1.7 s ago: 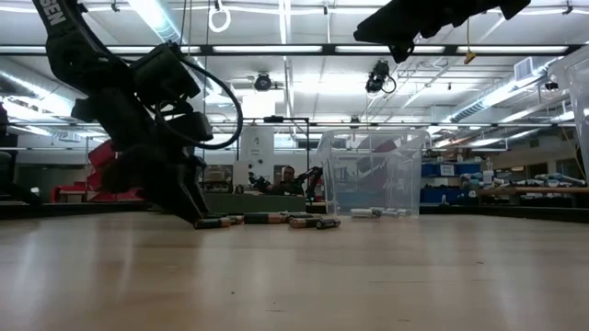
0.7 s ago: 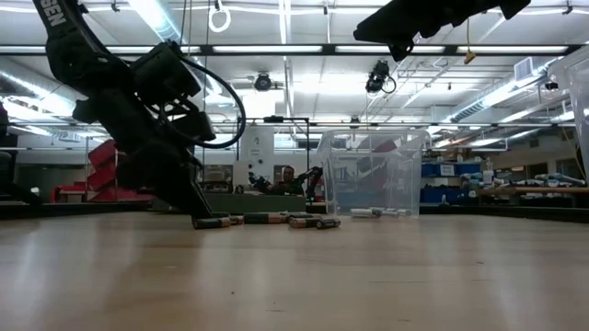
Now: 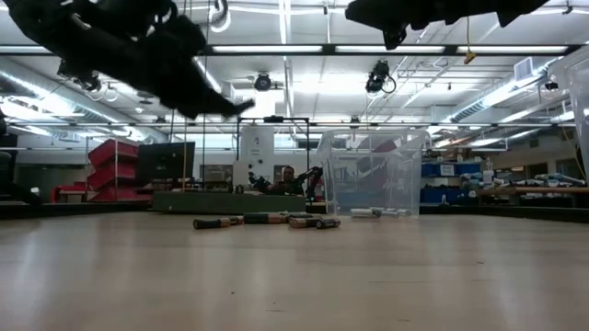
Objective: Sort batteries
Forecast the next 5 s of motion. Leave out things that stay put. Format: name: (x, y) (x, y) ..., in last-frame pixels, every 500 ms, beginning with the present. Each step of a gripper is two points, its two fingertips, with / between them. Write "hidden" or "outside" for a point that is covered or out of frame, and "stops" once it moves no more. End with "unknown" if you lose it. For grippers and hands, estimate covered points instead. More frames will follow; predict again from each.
black and copper battery: (240, 108) (265, 34) (287, 6) (292, 2) (295, 4) (297, 5) hidden hidden hidden hidden hidden
robot's left gripper: (239, 112)/(238, 112) (270, 38)/(270, 37) (285, 16)/(285, 15) (293, 1)/outside (300, 2)/(300, 1) (302, 21)/(304, 15) (303, 63)/(308, 57) (295, 75)/(303, 71) (292, 78)/(301, 74) (291, 79)/(301, 75) (286, 109)/(293, 106)
robot's right gripper: (349, 12)/(348, 15) outside outside outside outside outside (321, 10)/(322, 13) outside outside outside outside

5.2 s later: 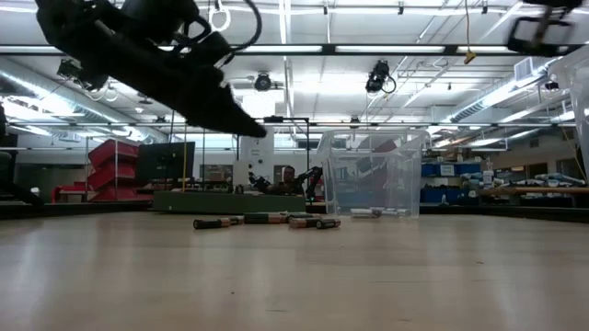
black and copper battery: (227, 220) (227, 220) (227, 220) (227, 220) (226, 221) (225, 221) (241, 168) (262, 103) (279, 51) hidden hidden
robot's left gripper: (262, 134)/(266, 133) (223, 187)/(224, 187) (222, 201)/(225, 202) (225, 217)/(229, 219) (218, 226)/(220, 232) (214, 233)/(212, 236) (221, 227)/(221, 228) (254, 160)/(254, 160) (277, 36)/(277, 36) (287, 3)/(287, 2) outside
robot's right gripper: outside outside (364, 6)/(364, 6) (357, 11)/(357, 11) (357, 11)/(357, 11) (357, 11)/(357, 11) (357, 9)/(357, 9) (343, 18)/(343, 18) outside outside outside

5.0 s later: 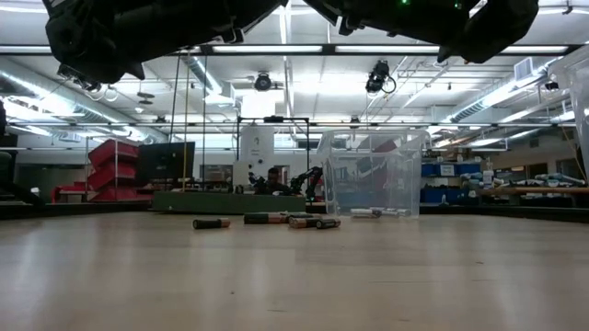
robot's left gripper: outside outside (284, 44)/(291, 40) (270, 71)/(279, 71) (267, 81)/(276, 83) (267, 91)/(275, 94) (264, 113)/(271, 116) (206, 171)/(201, 163) (205, 205)/(204, 204) (204, 231)/(203, 233) (204, 237)/(202, 239)
robot's right gripper: outside outside outside (483, 12)/(481, 15) outside outside outside outside (384, 10)/(384, 10) (373, 11)/(373, 11) (372, 6)/(372, 6)

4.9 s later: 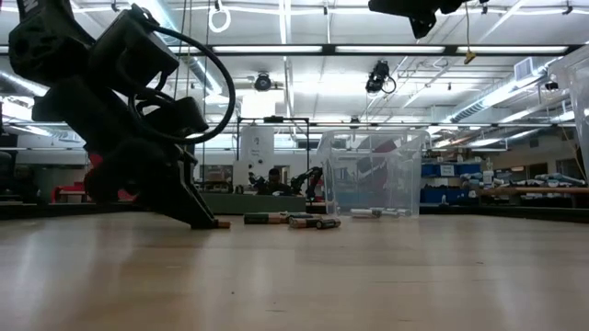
black and copper battery: (212, 224) (222, 193) hidden hidden (286, 2) hidden hidden hidden hidden hidden hidden
robot's left gripper: (204, 236)/(201, 240) (209, 218)/(208, 218) (268, 50)/(268, 50) outside (284, 4)/(284, 3) outside (285, 0)/outside (289, 39)/(292, 38) (286, 69)/(291, 70) (284, 72)/(290, 74) (280, 74)/(287, 76)
robot's right gripper: (372, 6)/(372, 6) outside outside outside outside outside outside outside outside outside outside

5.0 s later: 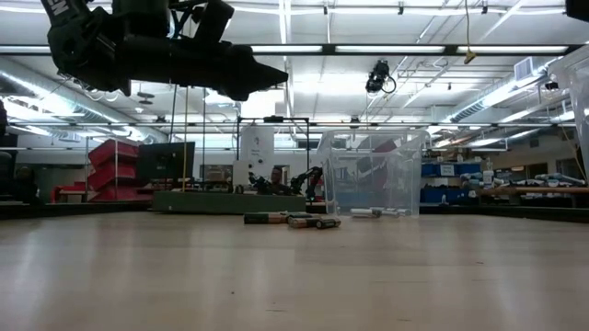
black and copper battery: (262, 219) (262, 219) (262, 219) (262, 219) (262, 219) (263, 219) (261, 209) (269, 145) (283, 65) hidden hidden
robot's left gripper: (280, 74)/(287, 76) (281, 76)/(287, 78) (272, 143)/(274, 147) (259, 192)/(256, 197) (256, 225)/(255, 232) (252, 233)/(252, 236) (252, 225)/(252, 227) (267, 156)/(267, 156) (281, 35)/(282, 34) outside outside

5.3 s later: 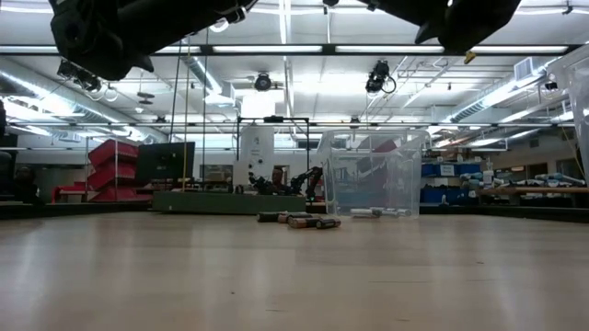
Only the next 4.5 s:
robot's left gripper: outside outside outside (291, 37)/(301, 31) (291, 56)/(301, 54) (288, 62)/(299, 61) (287, 63)/(299, 63) (288, 85)/(297, 90) (265, 155)/(270, 163) (265, 174)/(270, 181)
robot's right gripper: outside outside outside outside outside outside/(586, 26) outside outside outside outside

